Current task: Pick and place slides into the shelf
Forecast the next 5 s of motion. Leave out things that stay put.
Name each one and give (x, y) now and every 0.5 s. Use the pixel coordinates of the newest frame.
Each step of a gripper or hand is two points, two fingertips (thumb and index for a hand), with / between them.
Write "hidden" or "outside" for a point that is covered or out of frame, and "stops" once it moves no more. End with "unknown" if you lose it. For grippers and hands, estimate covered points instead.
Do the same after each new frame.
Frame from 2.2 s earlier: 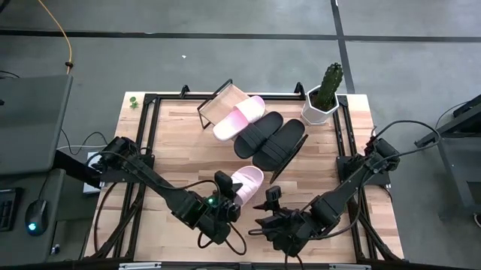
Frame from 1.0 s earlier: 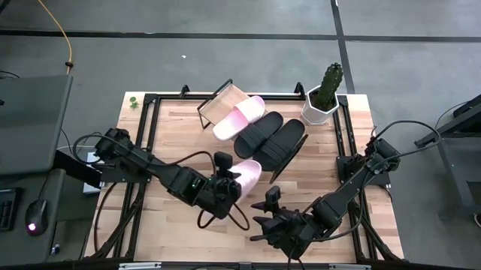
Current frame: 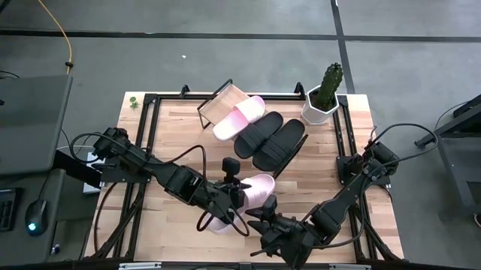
pink slide sandal: (243, 202) (244, 203) (244, 203) (245, 203) (250, 195) (247, 196) (248, 196) (248, 197) (248, 201) (247, 204) (246, 209)
robot's left gripper: (250, 187)/(250, 187) (253, 189)/(253, 190) (255, 190)/(255, 190) (255, 190)/(255, 190) (255, 193)/(255, 194) (253, 193)/(253, 193) (254, 195)/(254, 195) (255, 197)/(255, 198) (256, 200)/(256, 200) (253, 200)/(253, 200) (251, 201)/(251, 201)
robot's right gripper: (248, 222)/(246, 213) (246, 223)/(244, 214) (244, 223)/(242, 214) (244, 219)/(243, 209) (245, 218)/(244, 209) (245, 218)/(244, 209) (246, 216)/(245, 209) (245, 211)/(244, 206) (245, 206)/(243, 201) (247, 210)/(246, 205) (250, 218)/(250, 214)

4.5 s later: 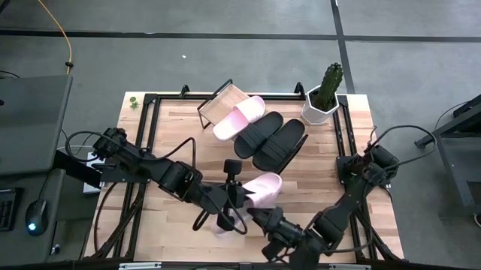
pink slide sandal: (247, 204) (246, 209) (244, 214) (231, 231) (227, 229) (227, 233) (227, 234) (226, 235) (226, 236) (227, 220) (225, 186)
robot's left gripper: (253, 200)/(253, 200) (251, 201)/(251, 201) (250, 198)/(250, 198) (243, 212)/(243, 212) (238, 213)/(238, 213) (238, 215)/(238, 215) (241, 221)/(241, 221) (241, 222)/(241, 222) (242, 217)/(241, 220) (237, 196)/(237, 207) (221, 180)/(220, 193)
robot's right gripper: (247, 210)/(246, 205) (250, 218)/(250, 214) (252, 219)/(252, 214) (260, 223)/(262, 217) (259, 226)/(259, 219) (261, 226)/(261, 215) (259, 225)/(259, 214) (256, 222)/(256, 216) (256, 220)/(256, 218) (256, 209)/(256, 208) (254, 183)/(254, 182)

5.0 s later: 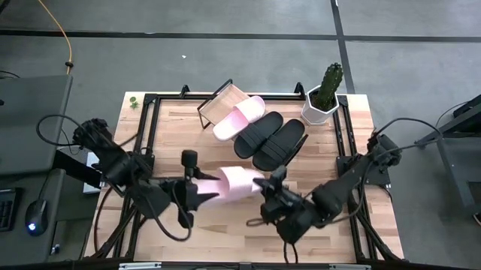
pink slide sandal: (225, 186) (222, 150) (220, 115) (224, 89) (220, 89) (221, 93) (223, 88) stops
human hand: outside outside outside outside (287, 268)/(278, 264) (284, 261)/(275, 255) (284, 248)/(275, 242) (280, 239)/(271, 233) (280, 236)/(270, 230) (279, 232)/(269, 227) (277, 231)/(267, 226)
robot's left gripper: (221, 180)/(220, 193) (203, 160)/(202, 174) (193, 150)/(193, 164) (182, 138)/(181, 153) (173, 128)/(173, 143) stops
robot's right gripper: (254, 183)/(254, 182) (252, 143)/(252, 142) (249, 115)/(248, 113) (252, 90)/(252, 89) (244, 88)/(243, 87) (242, 89)/(242, 88) (246, 83)/(245, 82) (241, 85)/(241, 84) (244, 81)/(244, 80) (244, 82)/(243, 81) (240, 88)/(239, 87)

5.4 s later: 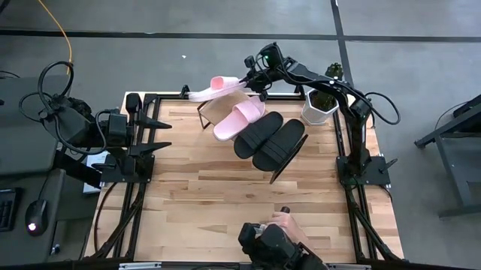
pink slide sandal: (219, 89) (219, 90) (221, 89) (224, 96) (225, 101) stops
human hand: (275, 231)/(265, 226) (278, 229)/(269, 224) (279, 229)/(271, 224) (280, 230)/(271, 224) (281, 231)/(272, 224) (283, 234)/(274, 227) (284, 242)/(275, 235) (282, 254)/(274, 248) (282, 264)/(274, 258) (283, 268)/(274, 267) (280, 268)/(271, 266)
robot's right gripper: (238, 85)/(238, 84) (240, 85)/(240, 84) (242, 87)/(241, 85) (243, 89)/(242, 85) (245, 92)/(242, 84) (247, 90)/(244, 81) (251, 94)/(248, 86) (252, 94)/(248, 84) (241, 103)/(238, 95) (238, 100)/(237, 99) (238, 99)/(238, 99)

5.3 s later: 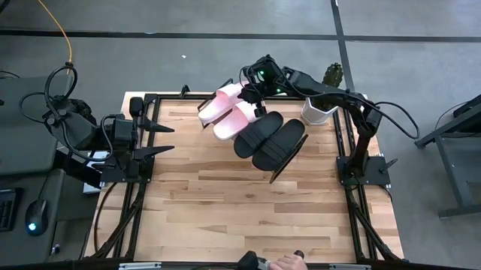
robot's left gripper: (175, 132)/(175, 146) (175, 131)/(175, 146) (175, 131)/(175, 146) (175, 131)/(175, 146) (175, 130)/(175, 145) (168, 119)/(169, 133) (149, 97)/(152, 110) (142, 85)/(146, 97) (142, 83)/(145, 93) (151, 89)/(152, 90) (204, 74)/(204, 74)
robot's right gripper: (238, 97)/(238, 97) (237, 97)/(237, 97) (235, 101)/(235, 101) (235, 102)/(235, 102) (236, 99)/(236, 99) (239, 94)/(239, 94) (246, 98)/(246, 98) (260, 89)/(260, 89) (263, 84)/(263, 84) (265, 83)/(265, 83) (269, 80)/(269, 80)

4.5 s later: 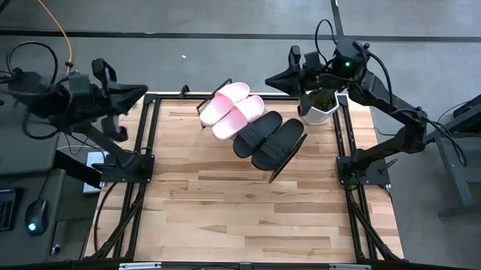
robot's left gripper: (151, 89)/(152, 90) (204, 74)/(204, 74) (229, 82)/(229, 82) (225, 82)/(225, 82) (205, 86)/(205, 87) (179, 88)/(179, 88) (165, 95)/(165, 95) (165, 107)/(165, 107) (177, 123)/(177, 123) (183, 134)/(183, 134) (186, 136)/(186, 136)
robot's right gripper: (265, 83)/(265, 83) (269, 80)/(269, 80) (267, 71)/(267, 71) (269, 70)/(269, 70) (278, 80)/(278, 80) (308, 81)/(308, 81) (329, 88)/(329, 88) (342, 102)/(342, 102) (333, 116)/(333, 116) (327, 133)/(327, 133) (317, 145)/(317, 145)

